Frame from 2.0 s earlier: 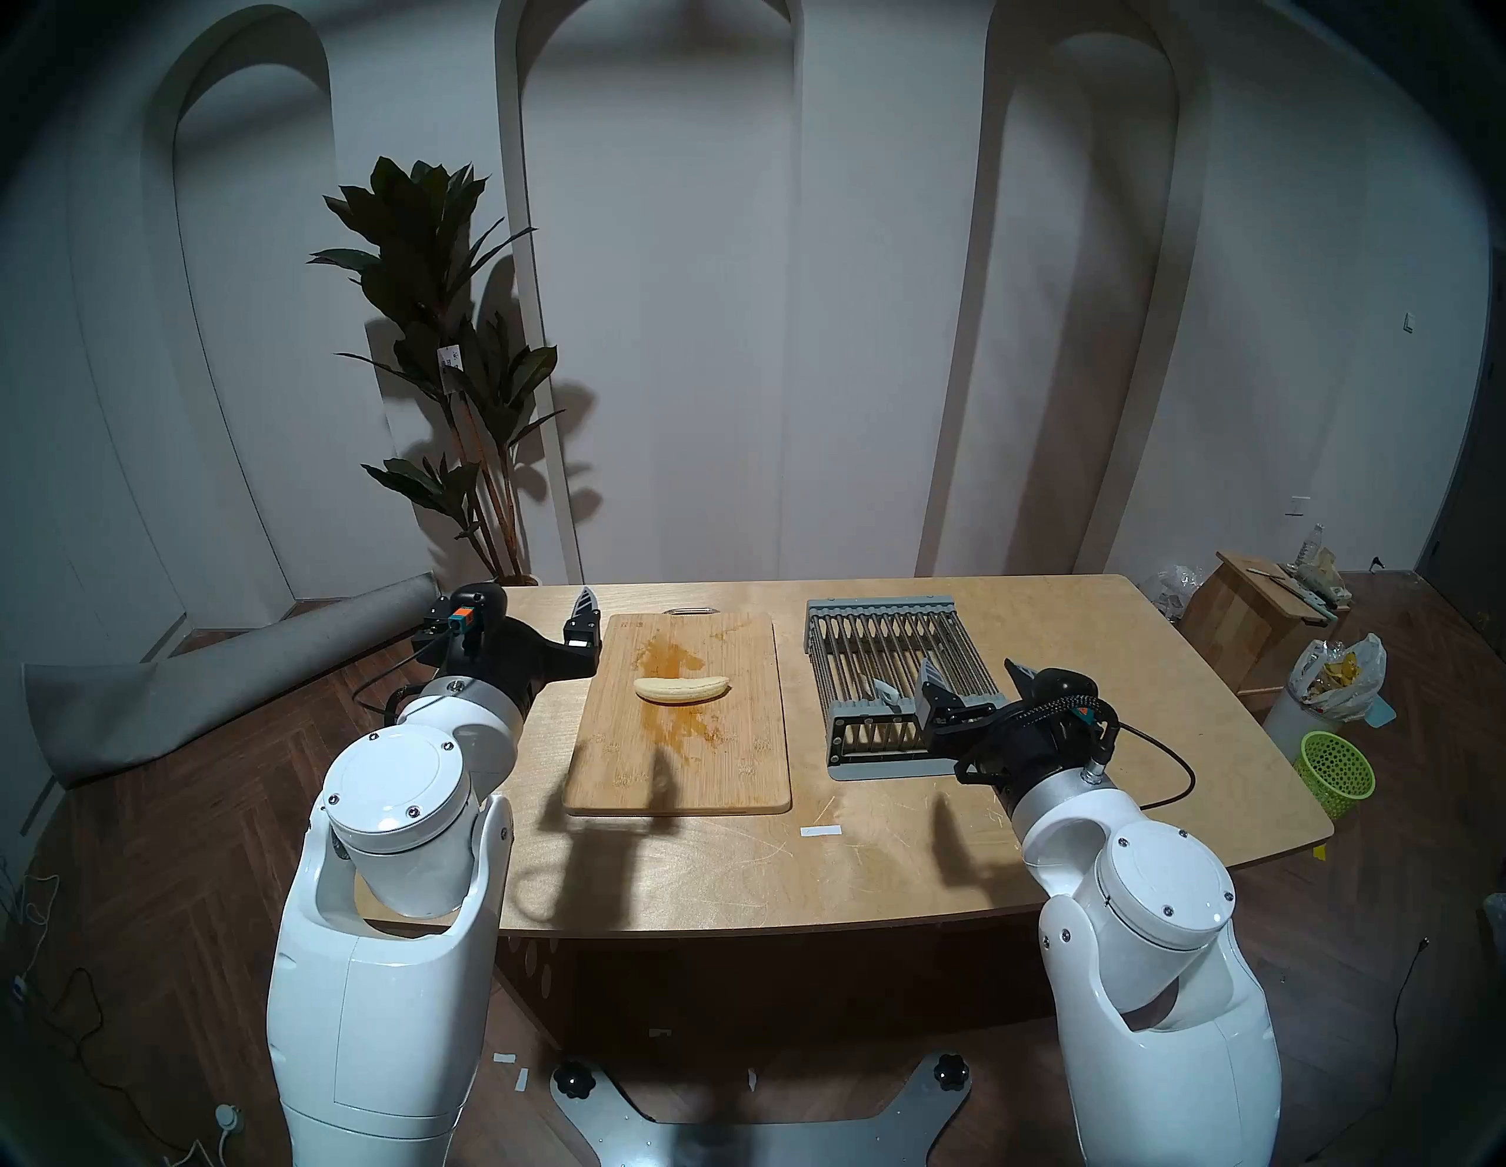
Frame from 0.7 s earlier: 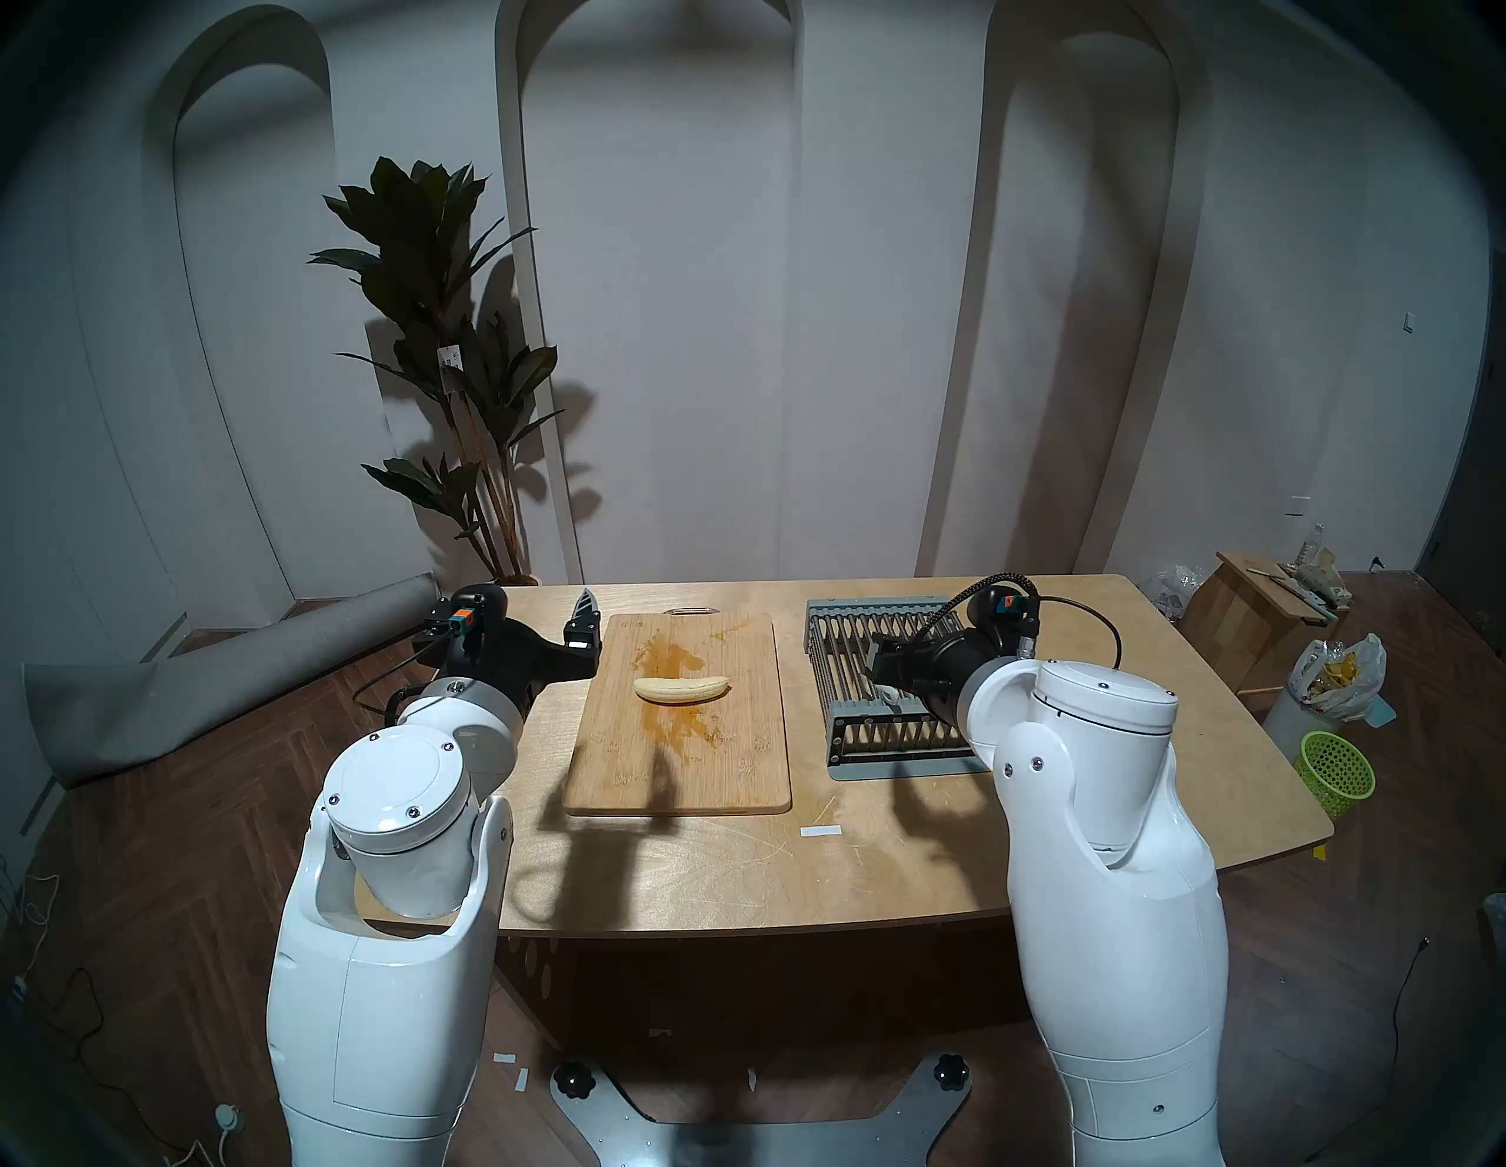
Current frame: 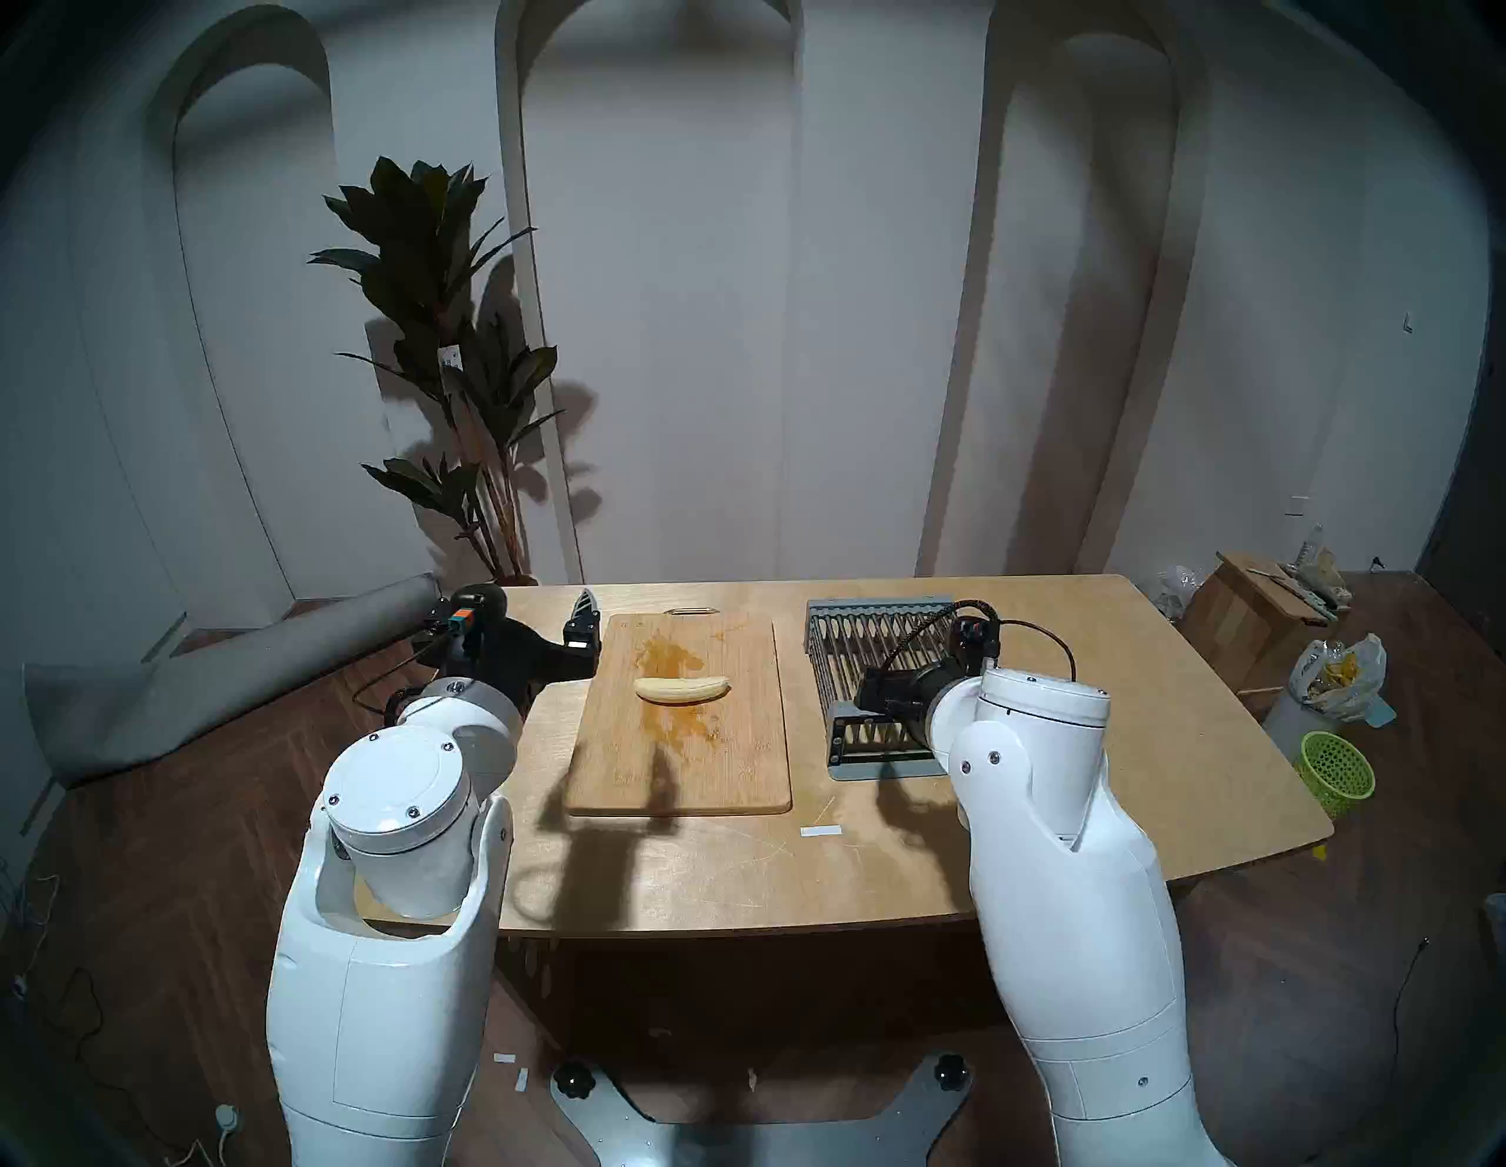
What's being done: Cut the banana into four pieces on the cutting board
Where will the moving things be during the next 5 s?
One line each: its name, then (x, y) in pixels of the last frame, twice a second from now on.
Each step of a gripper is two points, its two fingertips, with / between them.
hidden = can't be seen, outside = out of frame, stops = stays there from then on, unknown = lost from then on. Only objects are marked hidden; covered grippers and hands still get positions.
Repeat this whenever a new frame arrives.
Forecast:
knife with light blue handle: (878, 680) (878, 680) (878, 680) (878, 680) (878, 680) (878, 680) (878, 680) (878, 680) (876, 676) (874, 662) (873, 638)
robot's right gripper: (936, 693)/(865, 680) (937, 688)/(868, 681) (935, 694)/(867, 690) (921, 694)/(854, 691) (912, 694)/(846, 691) (916, 700)/(850, 697) (916, 695)/(851, 694) (911, 692)/(847, 692) (877, 687)/(875, 687) (884, 669)/(881, 669) (885, 642)/(882, 642)

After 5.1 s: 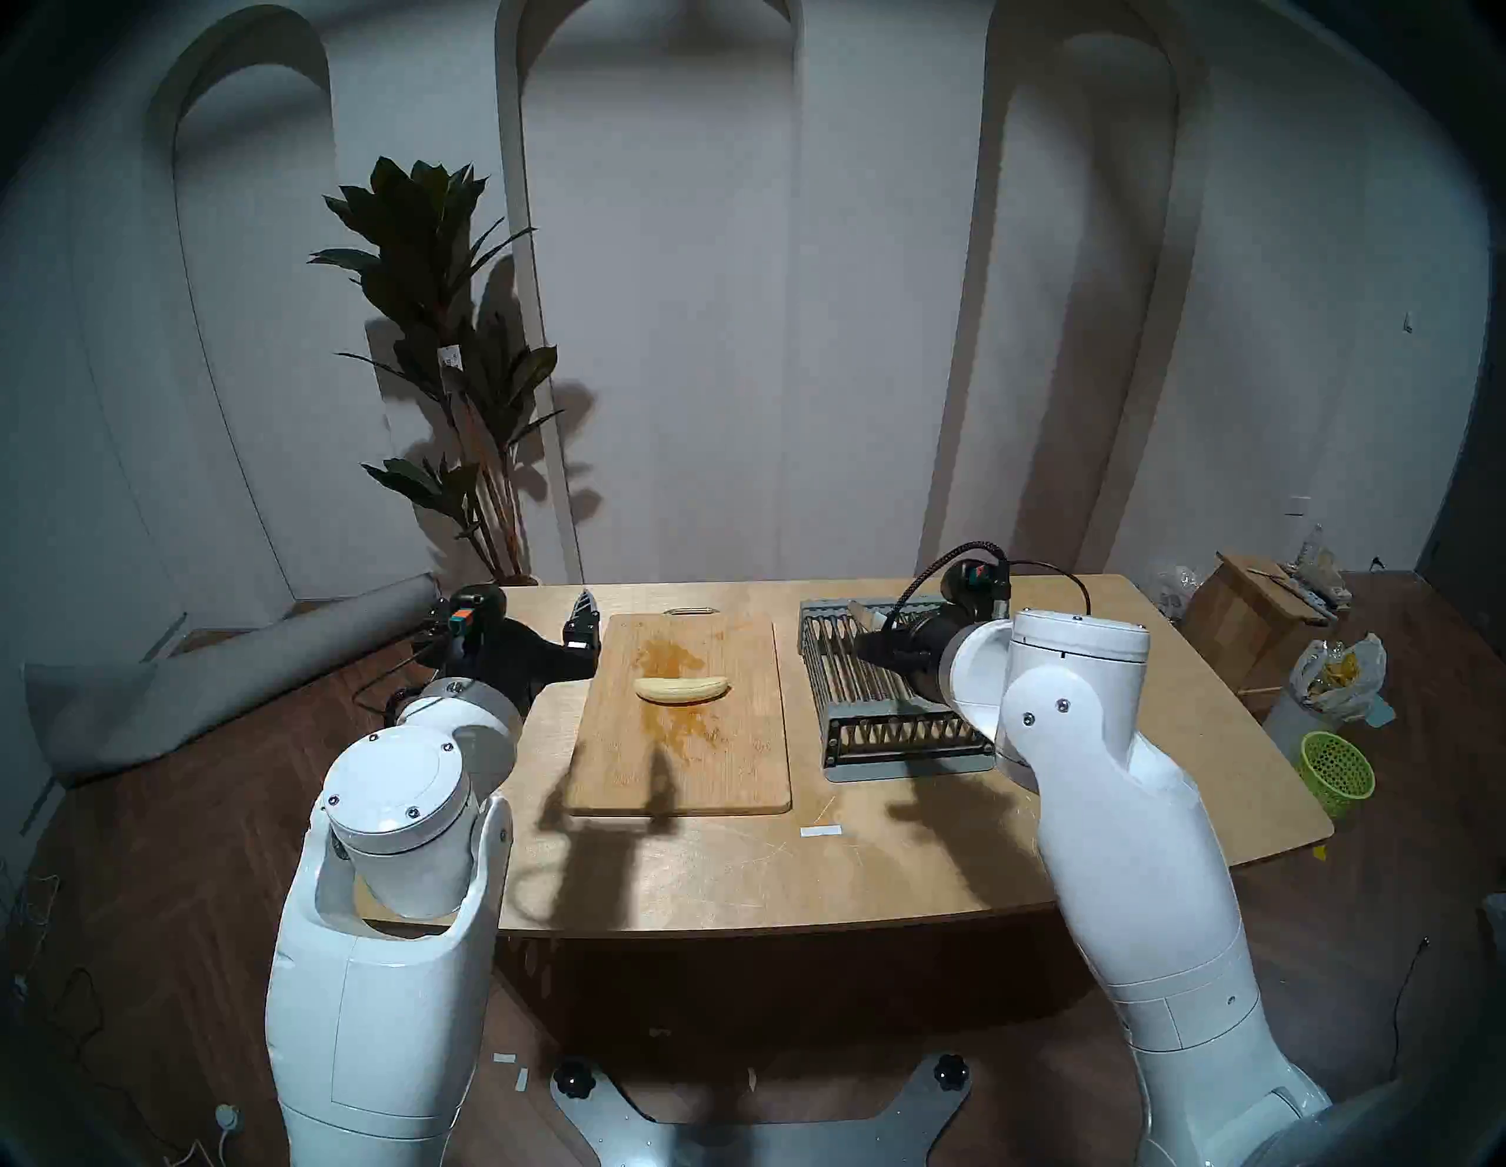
knife with light blue handle: (873, 633) (845, 609) (826, 609) (791, 572) (779, 602) (763, 622) (744, 634) (728, 645) (718, 647) (722, 635) (701, 651)
robot's left gripper: (491, 589)/(574, 595) (491, 589)/(574, 595) (492, 589)/(574, 596) (492, 589)/(574, 596) (486, 575)/(568, 579) (463, 493)/(542, 502) (453, 494)/(519, 510) (531, 451)/(586, 483) (574, 468)/(611, 508) (598, 473)/(599, 475) (629, 504)/(630, 506)
robot's right gripper: (885, 636)/(883, 636) (851, 627)/(848, 627) (830, 632)/(828, 633) (799, 597)/(797, 597) (793, 626)/(792, 626) (770, 653)/(768, 653) (758, 666)/(756, 666) (738, 683)/(736, 684) (730, 682)/(728, 682) (736, 670)/(733, 670) (718, 685)/(716, 685)

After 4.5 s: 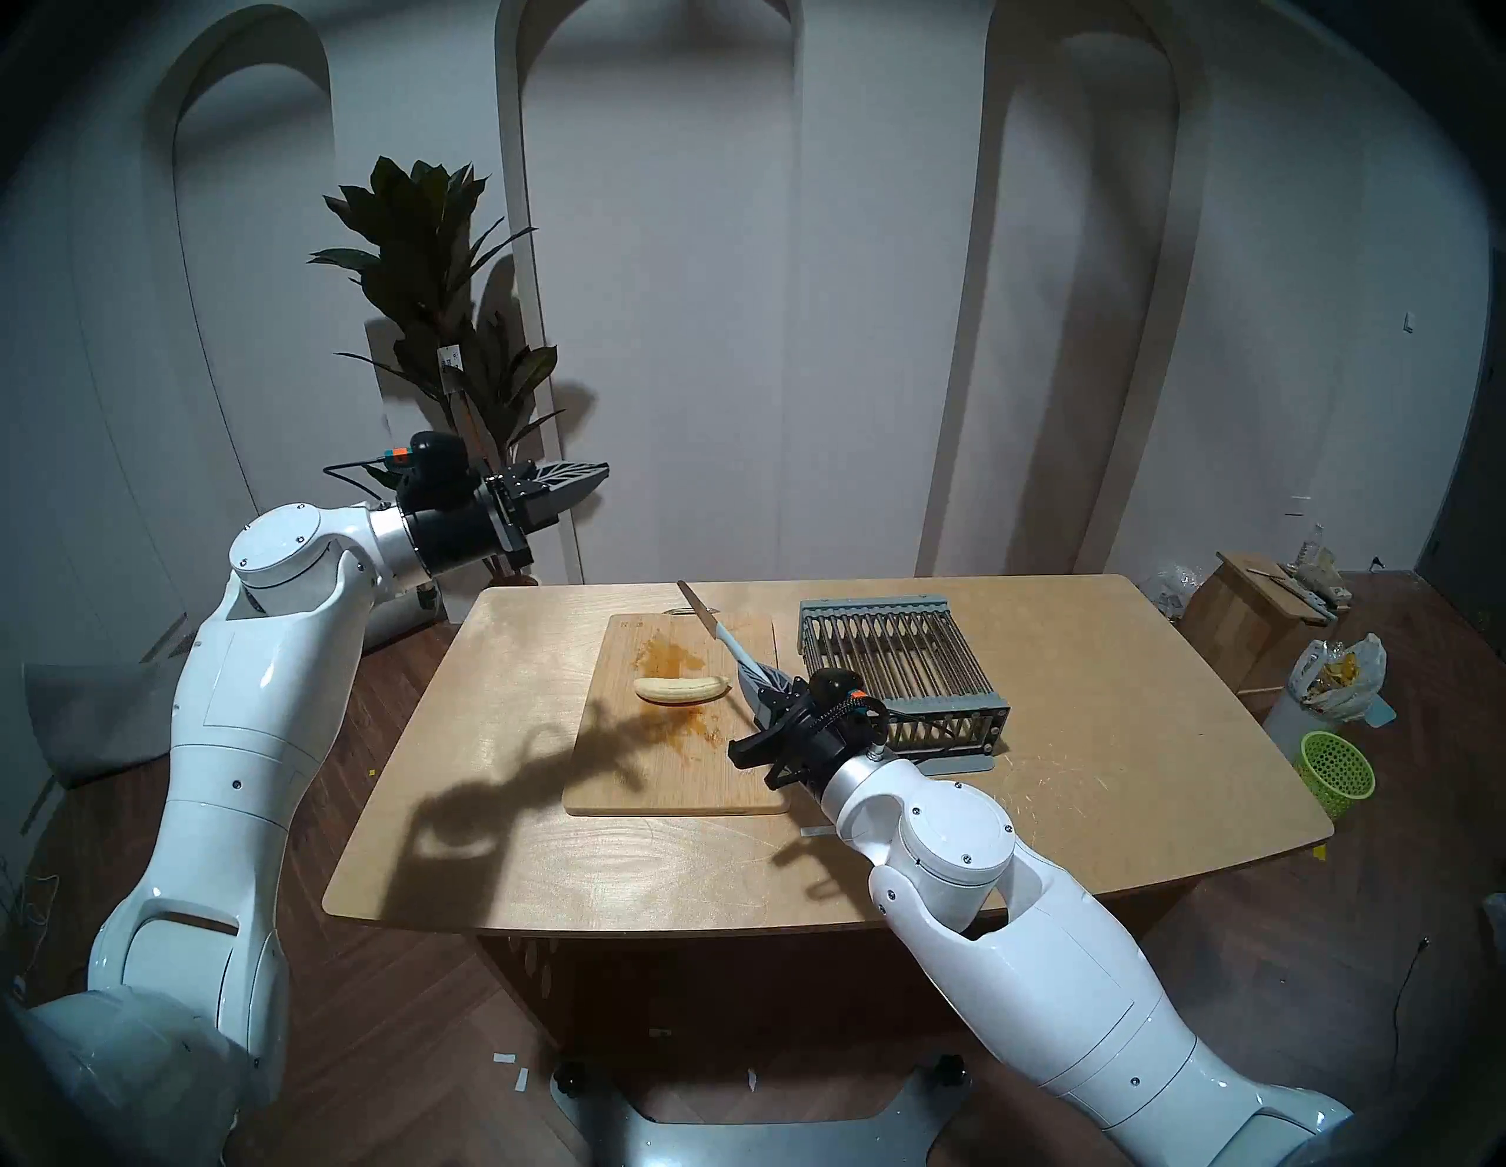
knife with light blue handle: (722, 635) (701, 651) (680, 667) (662, 678) (655, 671) (656, 674) (656, 681) (657, 689) (661, 697) (665, 704) (669, 708)
robot's left gripper: (598, 473)/(599, 475) (629, 504)/(630, 506) (598, 506)/(599, 508) (596, 512)/(597, 514) (646, 593)/(646, 595) (636, 600)/(637, 602) (667, 634)/(667, 636) (676, 658)/(676, 660) (662, 670)/(663, 672) (684, 664)/(684, 666) (680, 676)/(681, 678)
robot's right gripper: (736, 670)/(733, 670) (718, 685)/(716, 685) (695, 706)/(693, 707) (664, 712)/(662, 712) (654, 697)/(651, 697) (650, 699)/(648, 700) (655, 703)/(653, 703) (651, 720)/(648, 720) (659, 731)/(657, 731) stops

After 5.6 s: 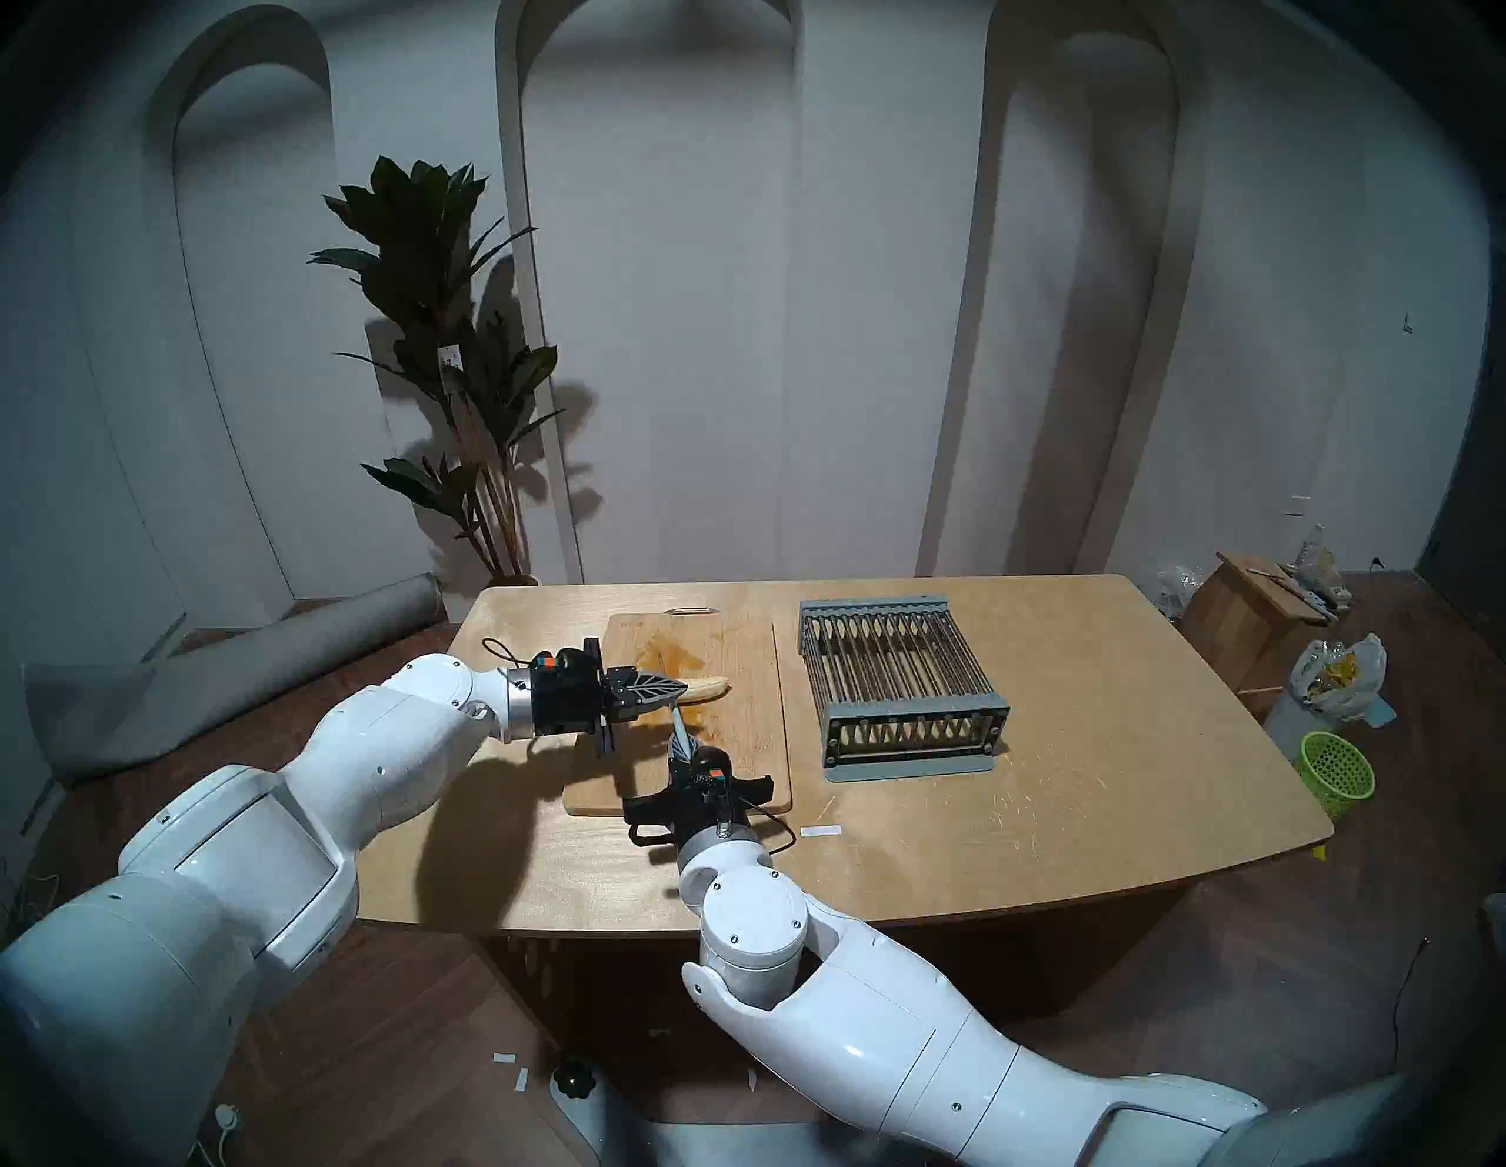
robot's left gripper: (675, 692)/(676, 694) (673, 702)/(674, 703) (682, 724)/(682, 725) (683, 736)/(683, 738) (675, 728)/(675, 730) (697, 661)/(697, 663) (709, 629)/(710, 631) (695, 656)/(696, 658) (681, 680)/(681, 681) (684, 687)/(684, 689) (682, 692)/(683, 694)

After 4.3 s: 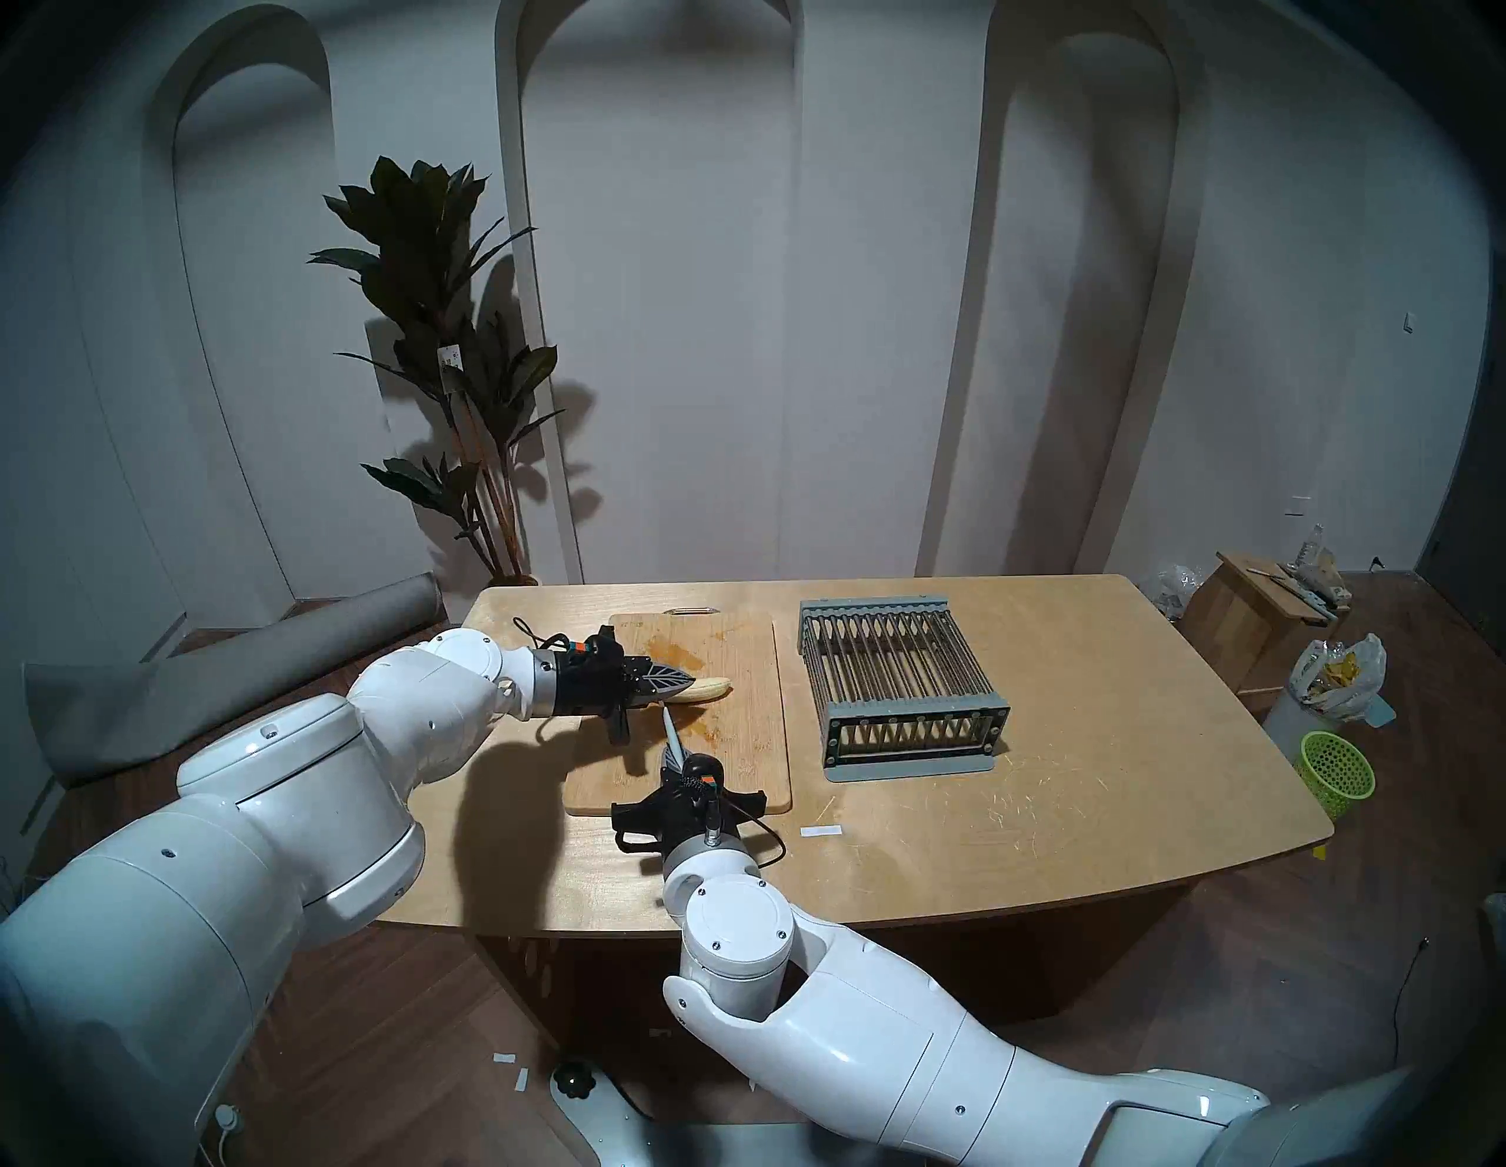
knife with light blue handle: (668, 720) (667, 722) (667, 723) (666, 725) (666, 727) (672, 725) (676, 726) (681, 720) (695, 688) (693, 674) (721, 678)
peeled banana: (685, 689) (685, 689) (685, 689) (685, 689) (685, 689) (685, 687) (689, 685) (697, 684) (720, 680) stops
robot's left gripper: (683, 685)/(684, 687) (684, 689)/(684, 691) (681, 696)/(682, 697) (681, 703)/(682, 705) (680, 708)/(680, 710) (674, 714)/(674, 716) (677, 721)/(677, 722) (672, 720)/(672, 721) (660, 645)/(660, 647) (655, 607)/(655, 608) (661, 584)/(661, 585)
robot's right gripper: (666, 754)/(663, 754) (670, 755)/(668, 755) (671, 760)/(668, 760) (672, 762)/(669, 763) (671, 759)/(668, 759) (674, 758)/(672, 758) (686, 760)/(683, 760) (686, 759)/(683, 759) (688, 721)/(685, 721) (685, 714)/(683, 714) (720, 723)/(717, 722)

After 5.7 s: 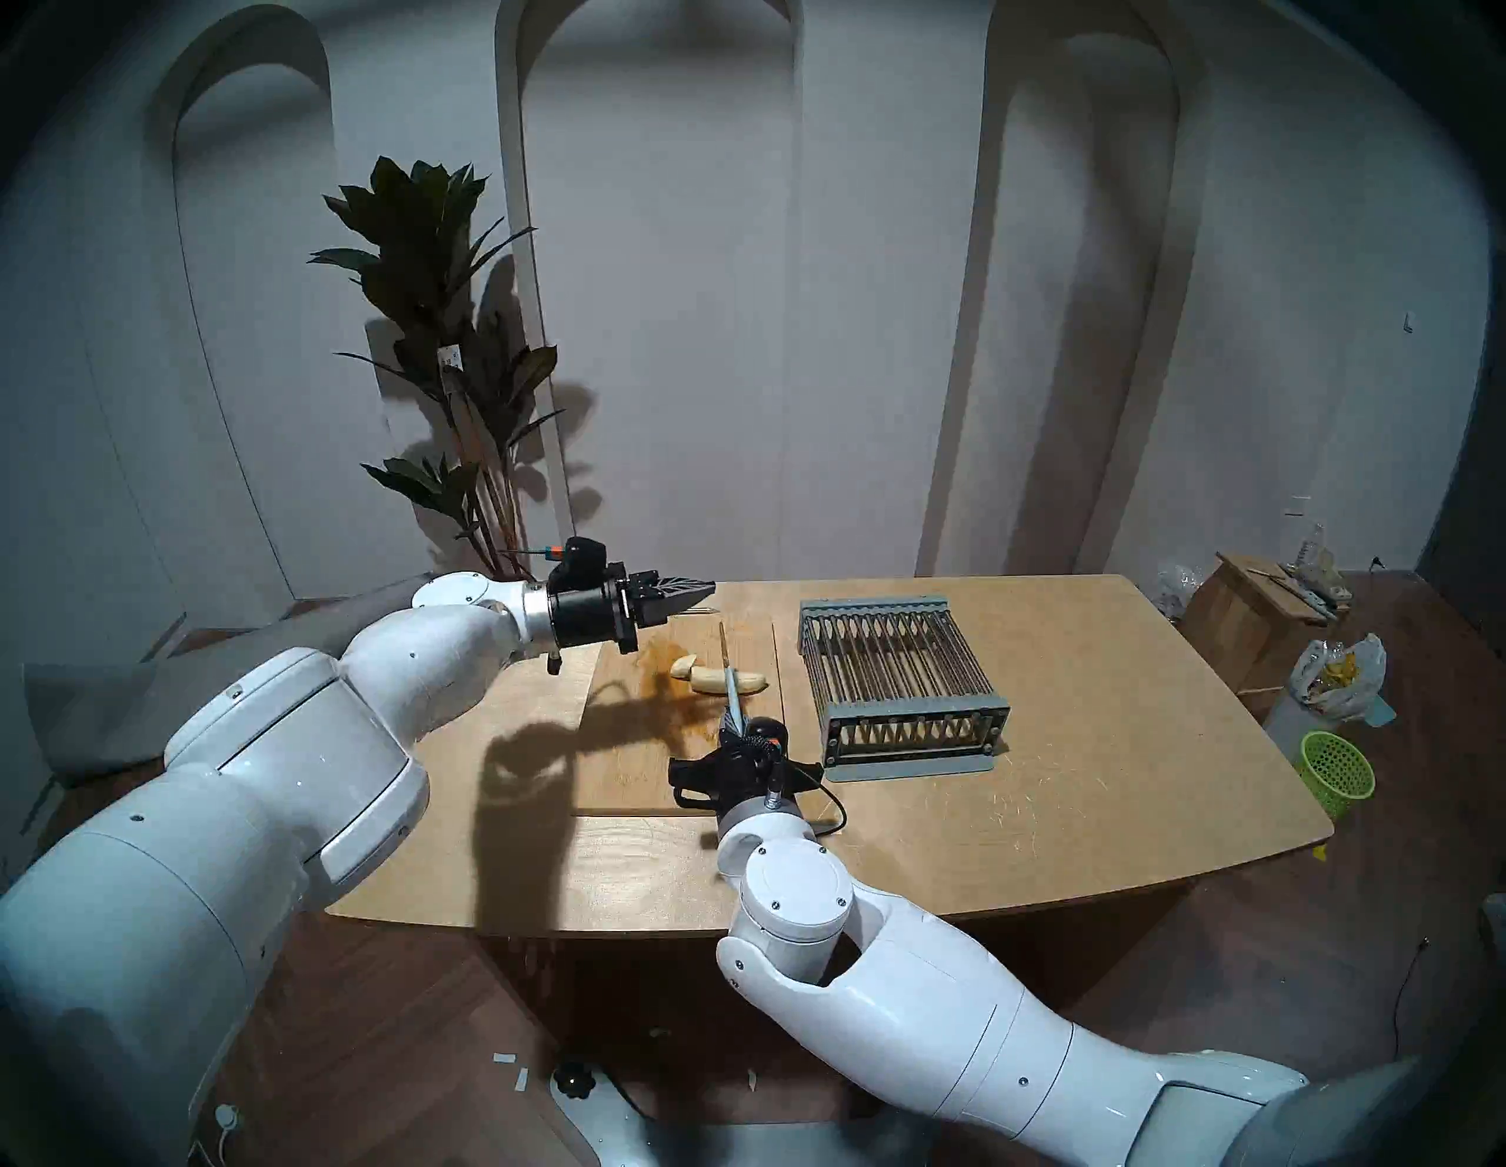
knife with light blue handle: (730, 675) (724, 682) (718, 688) (713, 694) (714, 698) (714, 700) (711, 694) (701, 679) (705, 679) (714, 695) (722, 711)
robot's left gripper: (704, 591)/(704, 592) (734, 632)/(734, 634) (750, 644)/(751, 645) (745, 667)/(745, 668) (745, 672)/(745, 674) (744, 682)/(744, 684) (733, 674)/(734, 676) (731, 637)/(732, 639) (735, 644)/(736, 646) (743, 659)/(744, 661) (742, 684)/(743, 686)
robot's right gripper: (723, 717)/(721, 717) (714, 718)/(711, 717) (708, 719)/(706, 719) (705, 718)/(703, 718) (707, 721)/(705, 721) (708, 721)/(705, 721) (703, 719)/(700, 719) (691, 712)/(689, 712) (699, 715)/(696, 715) (712, 722)/(710, 722) (722, 737)/(719, 737)

